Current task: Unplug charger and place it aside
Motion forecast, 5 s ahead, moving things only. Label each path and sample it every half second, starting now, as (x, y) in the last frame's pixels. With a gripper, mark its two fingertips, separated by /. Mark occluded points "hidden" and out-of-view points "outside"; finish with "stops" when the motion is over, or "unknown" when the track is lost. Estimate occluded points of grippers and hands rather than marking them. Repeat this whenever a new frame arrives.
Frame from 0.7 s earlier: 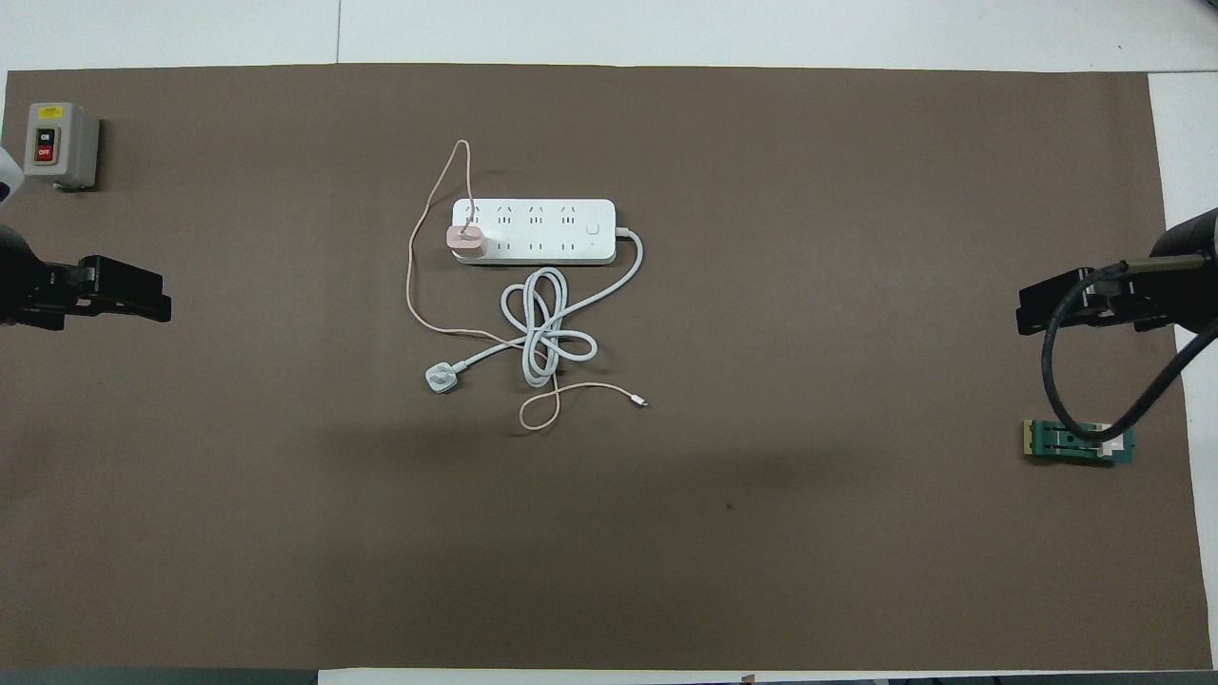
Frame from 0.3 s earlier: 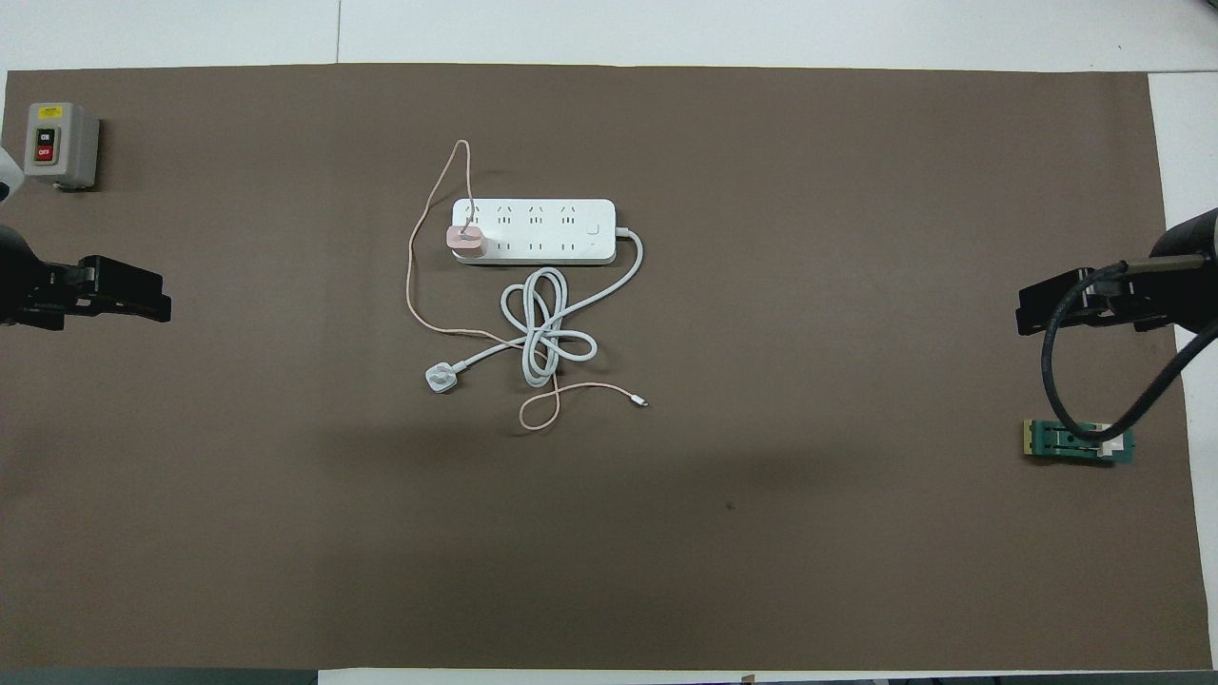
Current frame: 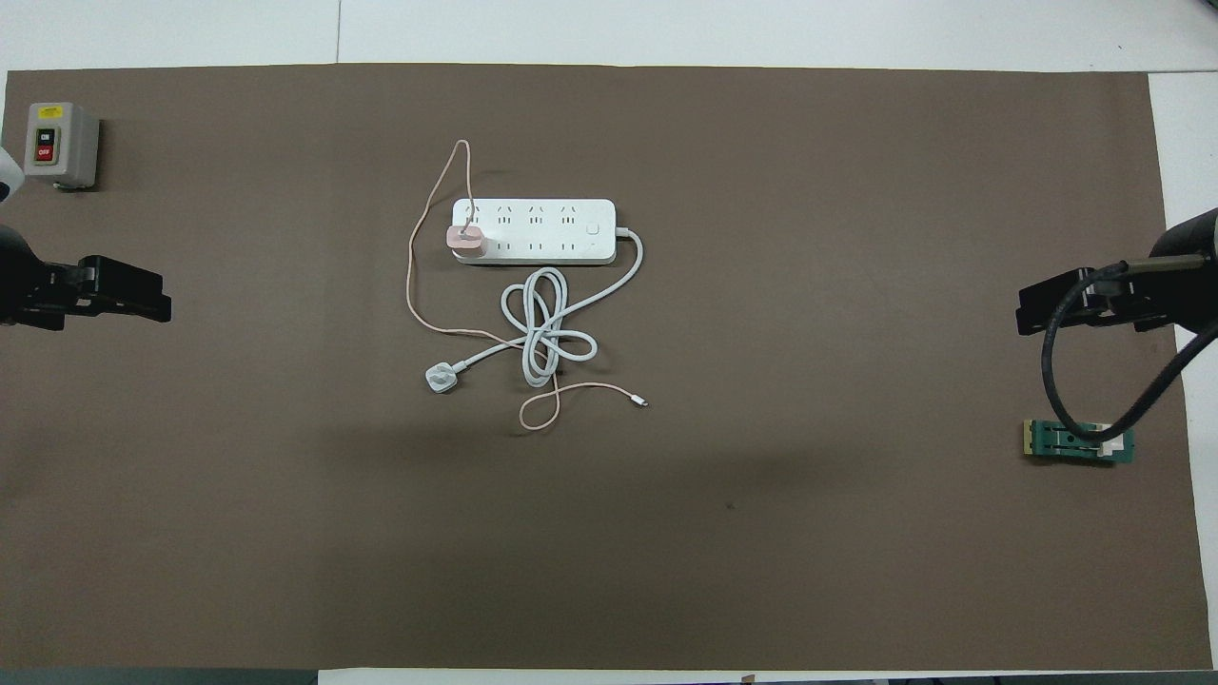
pink charger with cable: (464, 240) (464, 240) (464, 240) (464, 240) (464, 240) (464, 240) (464, 240) (464, 240) (463, 239) (459, 238) (362, 224)
robot's left gripper: (160, 309)/(59, 318) (161, 309)/(60, 318) (159, 296)/(59, 321) (268, 233)/(207, 302) (360, 191)/(348, 265) (435, 178)/(431, 246) (473, 207)/(468, 272) (472, 232)/(471, 257) (472, 233)/(471, 253) (457, 229)/(456, 249) (350, 214)/(346, 237)
robot's right gripper: (1135, 317)/(1026, 320) (1133, 320)/(1023, 319) (1021, 333)/(931, 295) (785, 325)/(737, 251) (658, 285)/(646, 205) (571, 262)/(567, 194) (563, 261)/(555, 199) (576, 258)/(565, 195) stops

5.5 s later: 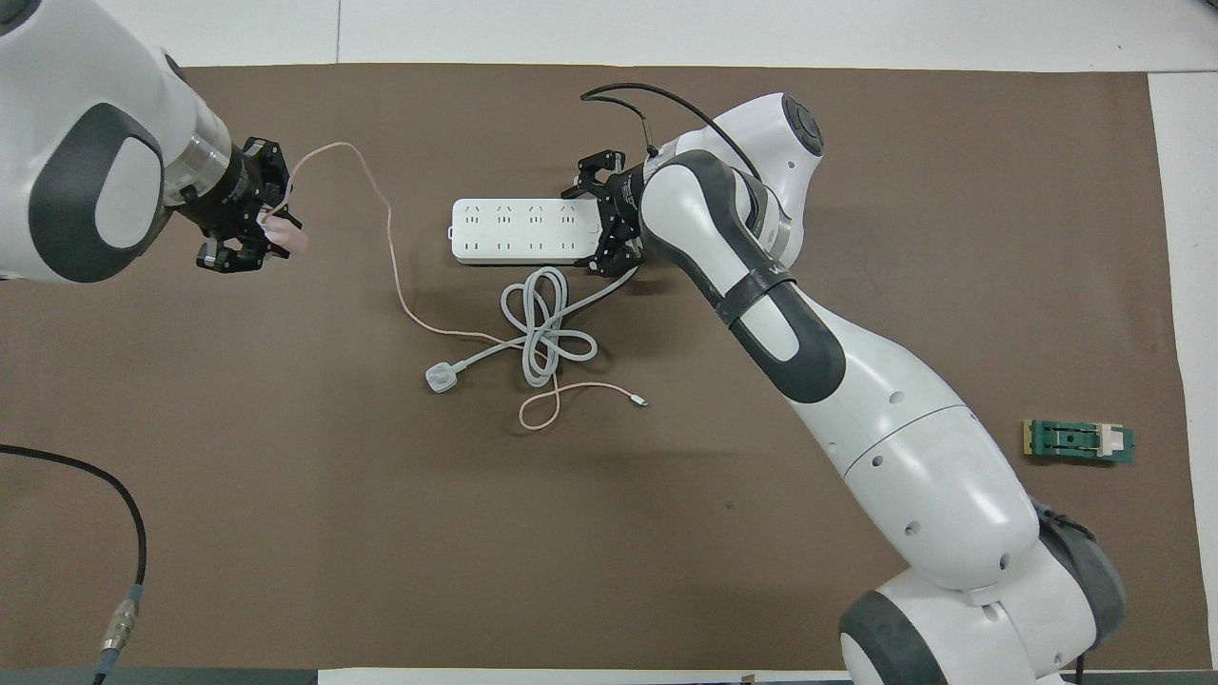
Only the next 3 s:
pink charger with cable: (282, 234) (212, 274) (181, 299) (209, 295) stops
robot's left gripper: (247, 255)/(234, 276) (186, 299)/(167, 316) (199, 273)/(141, 319) (176, 249)/(100, 292) (128, 309)/(30, 331) (140, 323)/(43, 334) (148, 322)/(51, 331)
robot's right gripper: (597, 249)/(582, 185) (706, 225)/(674, 154) (935, 200)/(846, 178) (1114, 192)/(1007, 204) (1186, 279)/(1074, 287) (1179, 289)/(1066, 300) (1181, 289)/(1068, 300)

